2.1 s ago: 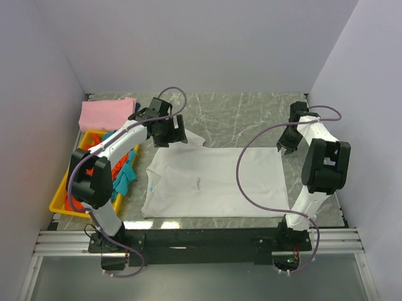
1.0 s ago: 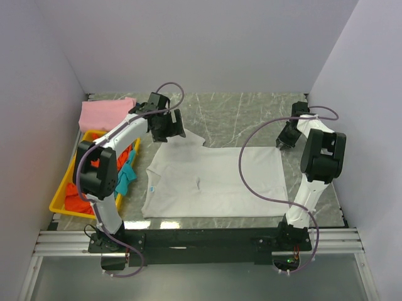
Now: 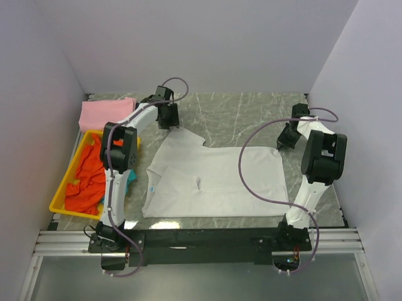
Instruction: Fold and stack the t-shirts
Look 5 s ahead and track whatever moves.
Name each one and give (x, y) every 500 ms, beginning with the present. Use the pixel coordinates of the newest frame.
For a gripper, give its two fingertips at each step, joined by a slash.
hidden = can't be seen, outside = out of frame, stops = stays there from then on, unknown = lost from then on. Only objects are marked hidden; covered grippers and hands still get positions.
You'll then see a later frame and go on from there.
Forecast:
white t-shirt: (214, 178) (214, 178) (214, 178) (214, 174) (215, 167) (216, 159) (216, 165) (216, 170) stops
robot's left gripper: (170, 129)/(179, 127) (173, 125)/(180, 124) (177, 125)/(179, 125) (180, 125)/(180, 125) (180, 112)/(180, 112) (177, 106)/(177, 106) (170, 119)/(170, 119) (164, 140)/(164, 140) (163, 155)/(163, 155) (160, 172)/(167, 171) (171, 159)/(179, 158)
robot's right gripper: (278, 149)/(278, 149) (278, 149)/(278, 149) (278, 149)/(278, 149) (278, 150)/(278, 150) (281, 139)/(281, 139) (281, 130)/(281, 130) (283, 138)/(283, 138) (284, 151)/(284, 151) (284, 160)/(284, 160) (283, 165)/(288, 168) (273, 157)/(278, 160)

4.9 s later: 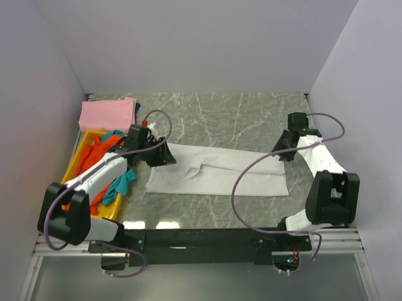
white t-shirt: (216, 172) (216, 172) (216, 172) (216, 172) (216, 172) (216, 167) (217, 159) (213, 160) (201, 159) stops
robot's left gripper: (168, 163)/(176, 162) (191, 159)/(198, 158) (195, 169)/(202, 168) (196, 175)/(204, 174) (191, 164)/(199, 163) (178, 166)/(186, 164) (184, 136)/(191, 135) (190, 126)/(198, 124) (198, 120)/(205, 119) (201, 118)/(210, 116) (191, 115)/(201, 114)
robot's right gripper: (274, 156)/(280, 159) (270, 164)/(274, 167) (269, 170)/(274, 173) (269, 174)/(273, 176) (266, 160)/(270, 162) (259, 167)/(264, 169) (253, 176)/(257, 178) (232, 188)/(237, 189) (203, 193)/(207, 193) (201, 186)/(208, 186) (216, 200)/(223, 200)

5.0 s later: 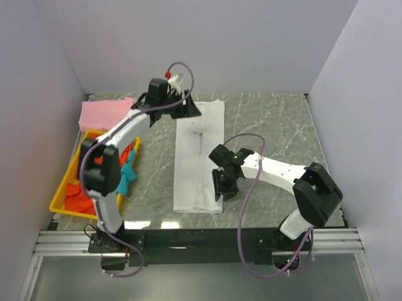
robot's left gripper: (191, 115)/(201, 114) (171, 187)/(183, 185) (166, 201)/(178, 199) (171, 205)/(179, 203) (174, 208)/(178, 207) (174, 209)/(179, 208) (176, 209)/(178, 209) (178, 210)/(178, 210) (179, 211)/(179, 211) (175, 211)/(183, 210) (175, 212)/(180, 211)
robot's right gripper: (216, 200)/(223, 200) (215, 208)/(223, 207) (219, 209)/(223, 209) (218, 209)/(224, 209) (219, 208)/(225, 207) (217, 206)/(222, 205) (220, 207)/(220, 207) (224, 208)/(224, 208) (226, 211)/(230, 211) (224, 210)/(232, 209) (223, 213)/(231, 213)

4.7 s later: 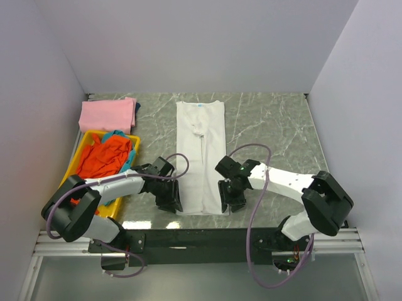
white t-shirt: (202, 159) (202, 159) (202, 157) (201, 152) (201, 147) (201, 141) (201, 136) stops
robot's left gripper: (175, 211)/(182, 210) (176, 212)/(180, 211) (178, 212)/(178, 212) (179, 197)/(179, 197) (180, 180)/(180, 180) (179, 158)/(179, 158) (178, 140)/(178, 140) (172, 142)/(181, 137) (172, 158)/(181, 154) (172, 165)/(181, 161) (172, 168)/(178, 165)
robot's right gripper: (223, 211)/(231, 211) (225, 214)/(230, 214) (227, 213)/(227, 213) (225, 201)/(225, 201) (225, 181)/(225, 181) (222, 156)/(222, 156) (222, 140)/(222, 140) (219, 137)/(229, 138) (219, 148)/(228, 149) (224, 163)/(232, 164) (223, 164)/(229, 165)

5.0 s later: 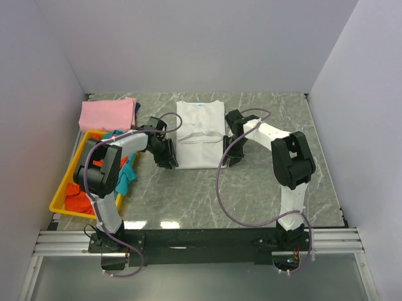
white t-shirt: (201, 135) (201, 136) (205, 147) (205, 158) (205, 167) stops
robot's left gripper: (172, 168)/(178, 166) (180, 169)/(180, 169) (177, 178)/(177, 178) (177, 196)/(177, 196) (177, 201)/(177, 201) stops
robot's right gripper: (223, 165)/(228, 166) (225, 167)/(225, 167) (229, 181)/(229, 181) (232, 199)/(236, 200) (216, 178)/(226, 179) (203, 181)/(212, 181) (203, 174)/(212, 174) (210, 157)/(218, 158) (223, 175)/(233, 176) (227, 203)/(234, 204) (226, 207)/(230, 208)

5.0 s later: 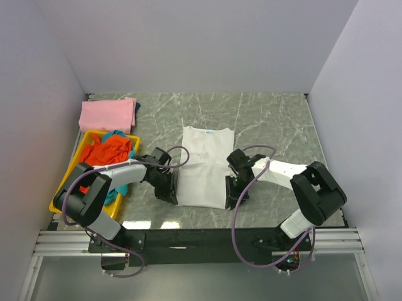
robot's left gripper: (177, 203)/(177, 203) (174, 199)/(174, 199) (171, 196)/(171, 196) (170, 191)/(170, 191) (174, 174)/(174, 174) (177, 158)/(177, 158) (181, 150)/(181, 150) (173, 151)/(187, 145) (173, 155)/(186, 149) (174, 166)/(186, 161) (176, 167)/(187, 162)
robot's right gripper: (226, 207)/(229, 208) (228, 205)/(228, 205) (231, 200)/(231, 200) (233, 196)/(233, 196) (236, 180)/(236, 180) (231, 162)/(231, 162) (233, 156)/(233, 156) (227, 151)/(238, 153) (224, 146)/(233, 149) (211, 169)/(221, 170) (212, 172)/(222, 174)

